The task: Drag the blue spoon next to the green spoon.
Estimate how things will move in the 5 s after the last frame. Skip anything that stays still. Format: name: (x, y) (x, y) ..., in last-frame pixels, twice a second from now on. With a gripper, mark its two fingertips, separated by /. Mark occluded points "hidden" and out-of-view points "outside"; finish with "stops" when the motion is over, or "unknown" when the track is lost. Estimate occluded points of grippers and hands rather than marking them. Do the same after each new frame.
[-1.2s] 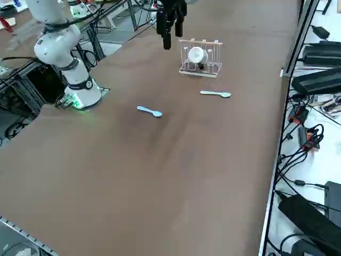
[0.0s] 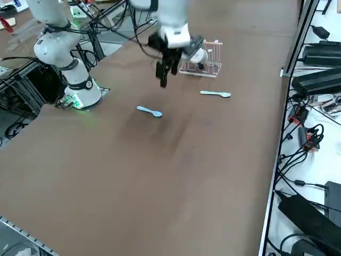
blue spoon: (150, 111) (150, 111) (150, 111) (150, 111) (150, 111) (150, 111) (150, 111) (151, 111) (154, 109) (159, 106) (174, 97)
gripper: (163, 87)/(174, 75) (150, 103)/(160, 91) (147, 109)/(156, 98) (147, 114)/(157, 103) (146, 118)/(155, 108) (148, 117)/(155, 110) (150, 116)/(154, 112) (151, 114)/(153, 112) (152, 114)/(153, 112) (159, 110)/(160, 108) (172, 100)/(173, 98)

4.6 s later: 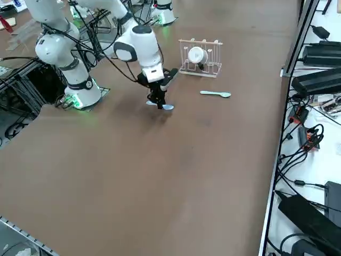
blue spoon: (160, 106) (178, 95) (192, 92) (202, 98) (208, 102) (210, 105) (212, 107) stops
gripper: (161, 108)/(163, 106) (177, 97)/(178, 95) (200, 90)/(201, 88) (210, 97)/(211, 95) (208, 106)/(209, 104) (211, 109)/(212, 107) (212, 110)/(214, 107) (214, 111)/(219, 100) (224, 83)/(231, 70) (185, 51)/(199, 37) (162, 47)/(178, 34)

